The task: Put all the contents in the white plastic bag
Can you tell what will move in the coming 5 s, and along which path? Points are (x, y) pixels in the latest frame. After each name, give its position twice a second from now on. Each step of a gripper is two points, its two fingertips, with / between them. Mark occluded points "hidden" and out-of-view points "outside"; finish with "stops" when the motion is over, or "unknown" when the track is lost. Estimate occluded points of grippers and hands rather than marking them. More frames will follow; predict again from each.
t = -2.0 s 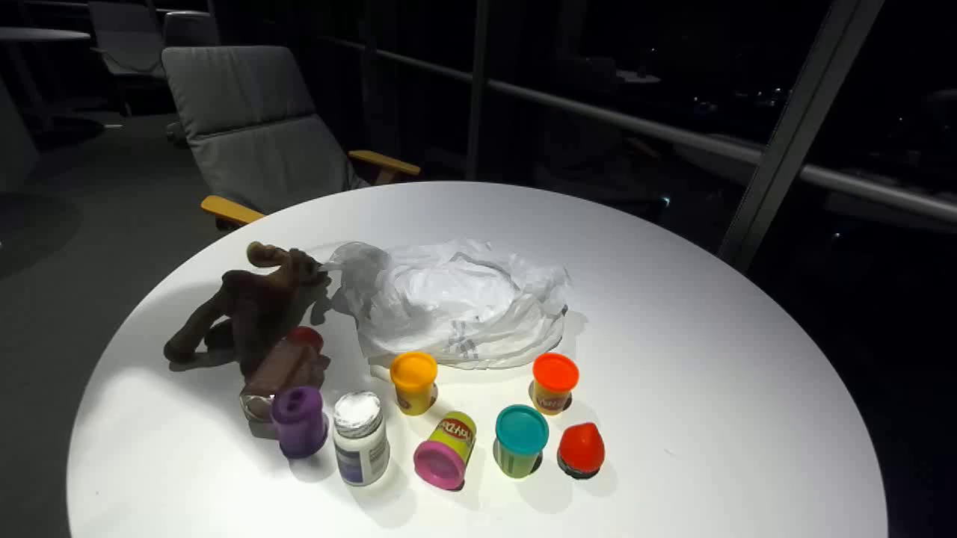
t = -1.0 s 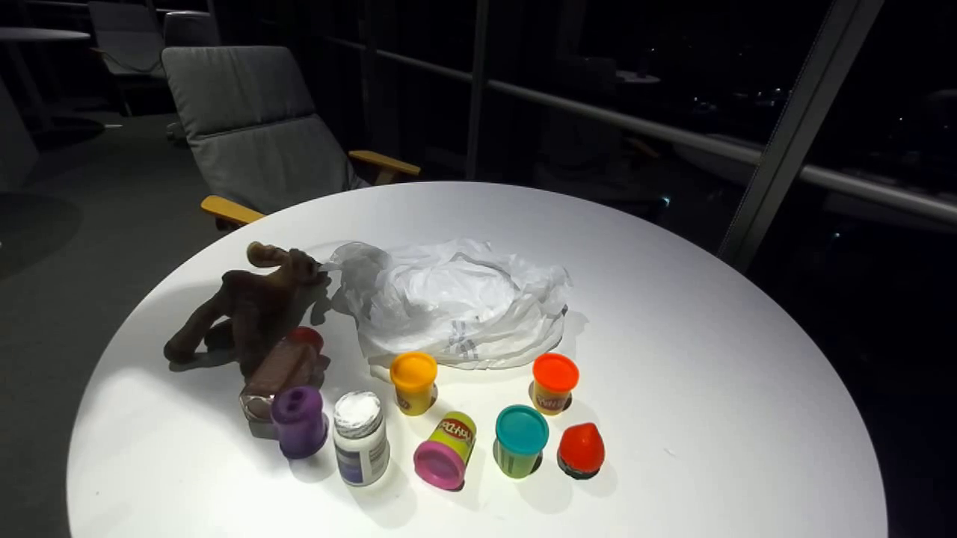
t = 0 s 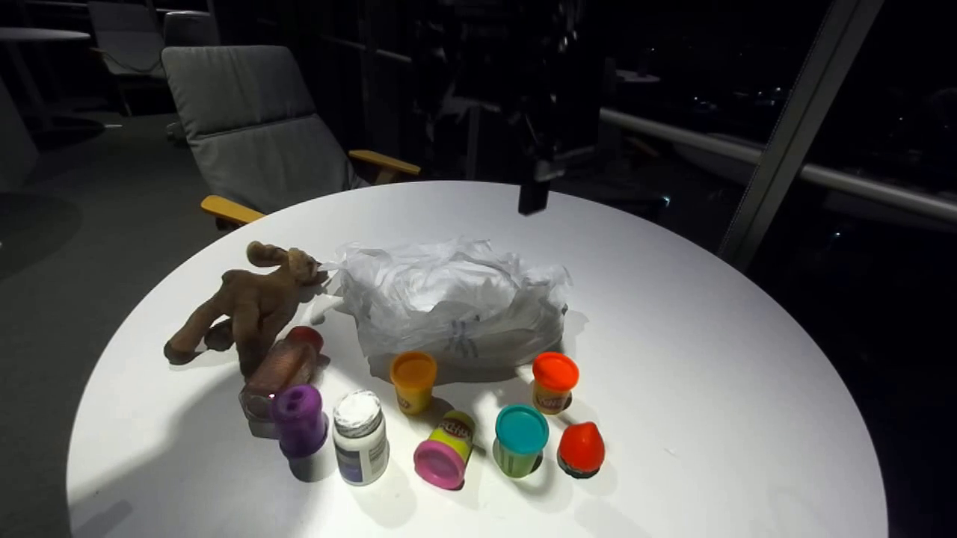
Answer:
play-doh tub with red-orange lid: (553, 383) (553, 383) (553, 383) (553, 383) (553, 383) (562, 337) (550, 315) (528, 305) (505, 296) stops
gripper: (533, 206)/(451, 174) (563, 335)/(500, 288) (574, 373)/(524, 321) (589, 392)/(542, 338) (578, 407)/(546, 368) (581, 380)/(556, 350) (550, 250)/(529, 228) (502, 265)/(486, 245) (516, 303)/(500, 283) (546, 280)/(515, 244) (551, 323)/(519, 270)

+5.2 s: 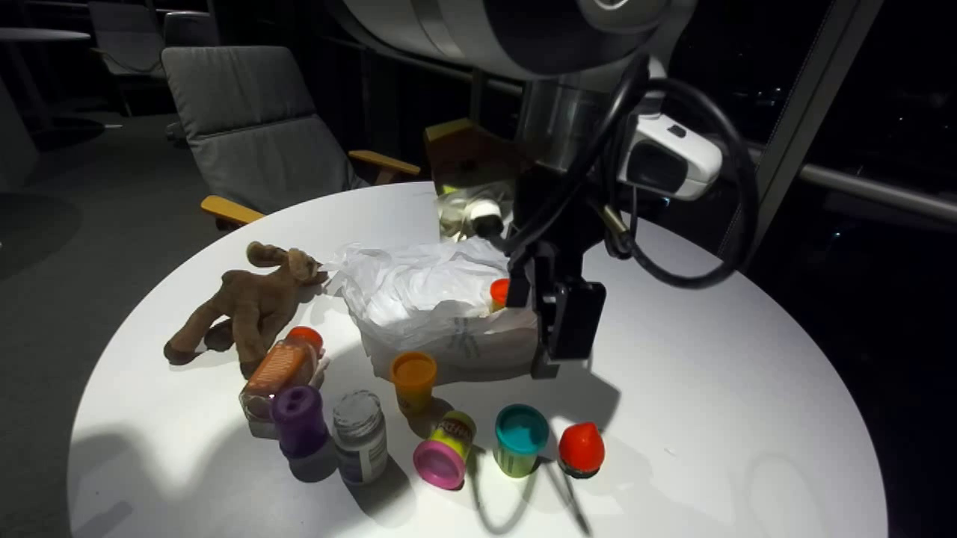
play-doh tub with teal lid: (520, 439) (520, 439) (520, 439) (522, 439) (524, 422) (495, 332) (464, 277) (468, 297) (480, 324) stops
gripper: (545, 373)/(516, 309) (537, 441)/(520, 367) (531, 482)/(521, 405) (536, 457)/(531, 415) (542, 453)/(538, 411) (518, 331)/(511, 302) (466, 261)/(460, 239) (481, 308)/(474, 286) (499, 326)/(488, 292) (563, 292)/(544, 244) (589, 418)/(568, 350)

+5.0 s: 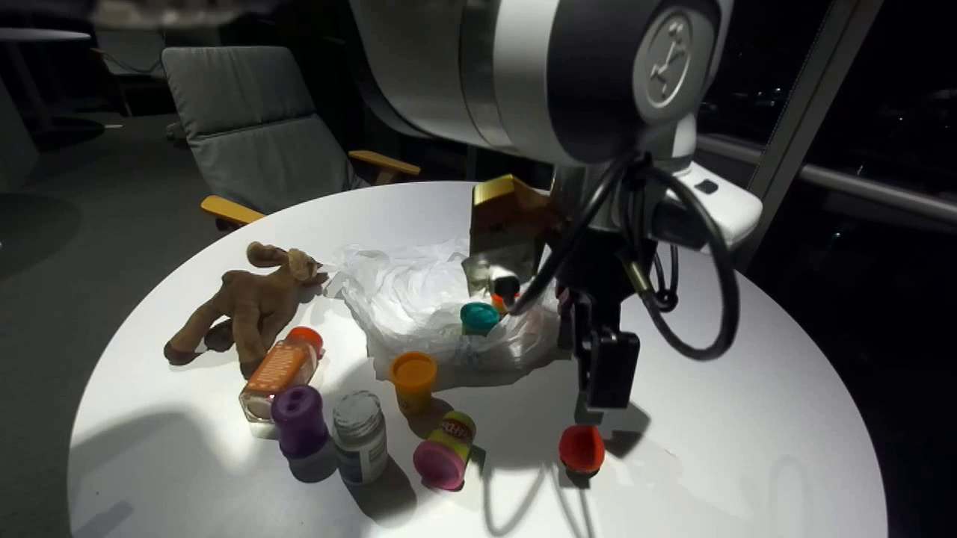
red toy strawberry: (580, 450) (580, 450) (580, 450) (580, 450) (582, 415) (540, 308) (473, 238) (452, 271) (475, 276) stops
gripper: (589, 418)/(568, 350) (608, 473)/(584, 401) (618, 493)/(594, 421) (594, 493)/(577, 427) (583, 474)/(576, 438) (564, 306)/(556, 281) (458, 247)/(453, 227) (454, 290)/(450, 271) (482, 282)/(474, 256) (487, 278)/(465, 242) (478, 338)/(427, 297)

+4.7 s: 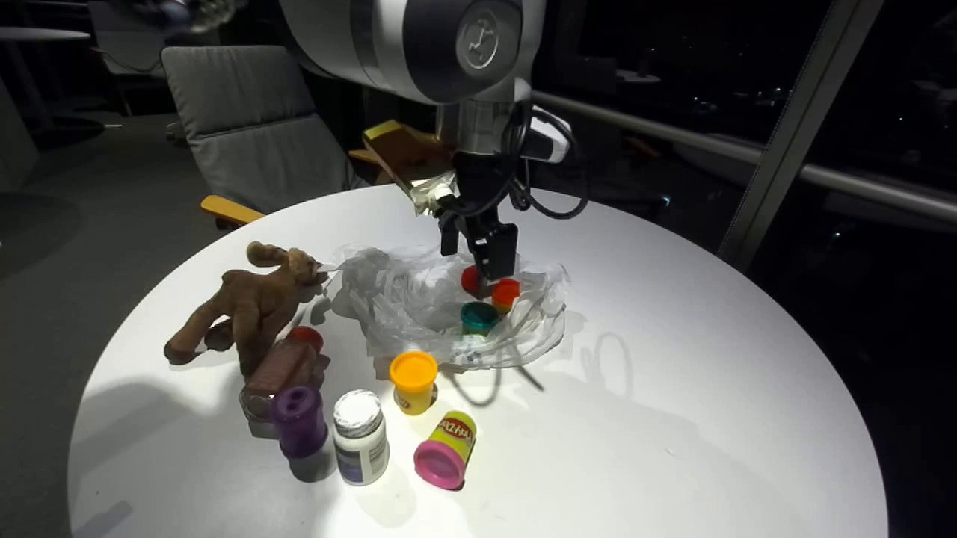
play-doh tub with yellow-orange lid: (414, 383) (414, 383) (414, 383) (414, 383) (415, 383) (416, 383) (440, 354) (370, 256) (397, 261) (431, 273) (456, 282)
gripper: (484, 296)/(450, 257) (458, 377)/(398, 333) (414, 380)/(355, 339) (427, 391)/(363, 357) (438, 396)/(375, 364) (436, 388)/(400, 371) (461, 358)/(424, 343) (386, 256)/(356, 244) (428, 268)/(404, 257) (470, 277)/(441, 263) (481, 267)/(439, 245)

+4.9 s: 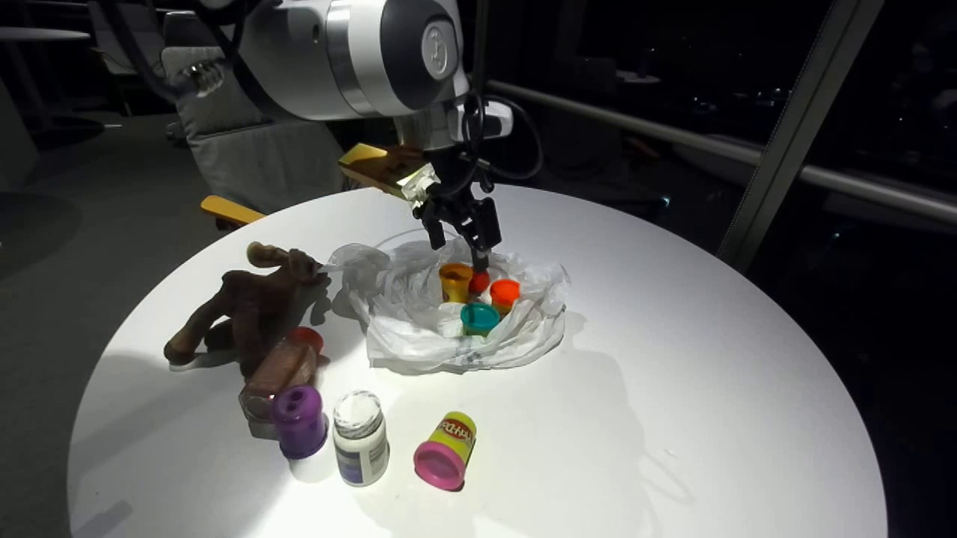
white pill bottle: (360, 439) (360, 439) (360, 439) (360, 439) (360, 439) (366, 408) (378, 341) (377, 259) (406, 257) (430, 278) (440, 285)
gripper: (481, 268)/(441, 248) (460, 297)/(414, 264) (409, 372)/(366, 313) (372, 416)/(329, 352) (376, 455)/(332, 388) (369, 451)/(345, 415) (383, 401)/(361, 372) (377, 223)/(357, 207) (402, 254)/(385, 239) (454, 278)/(439, 263) (481, 291)/(456, 261)

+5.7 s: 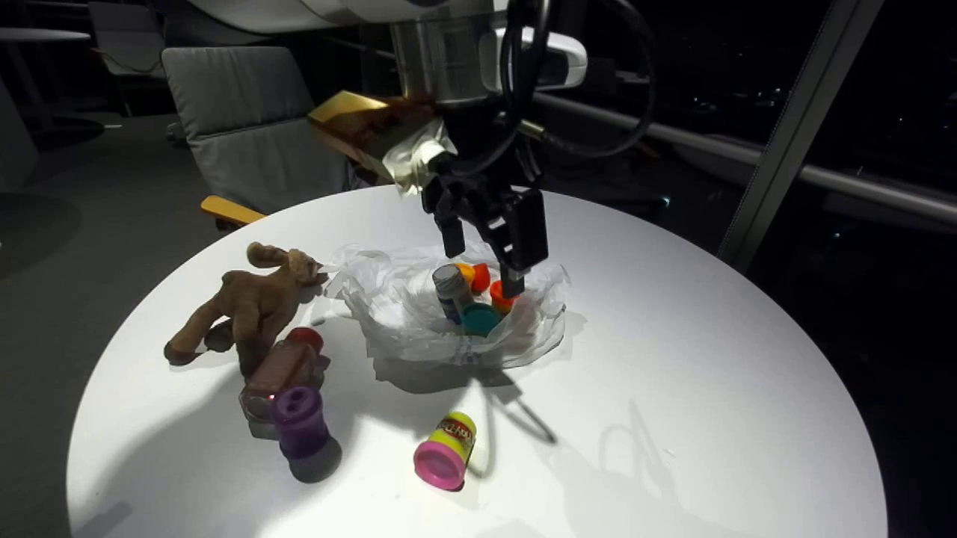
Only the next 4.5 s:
play-doh tub with pink lid: (446, 450) (446, 450) (445, 450) (444, 450) (456, 443) (425, 309) (388, 239) (398, 258) (408, 273) (408, 273)
gripper: (513, 293)/(458, 256) (504, 383)/(442, 335) (481, 442)/(418, 392) (463, 471)/(403, 424) (475, 464)/(445, 443) (459, 332)/(433, 318) (391, 238)/(373, 228) (413, 264)/(398, 254) (432, 253)/(404, 235) (402, 247)/(368, 225)

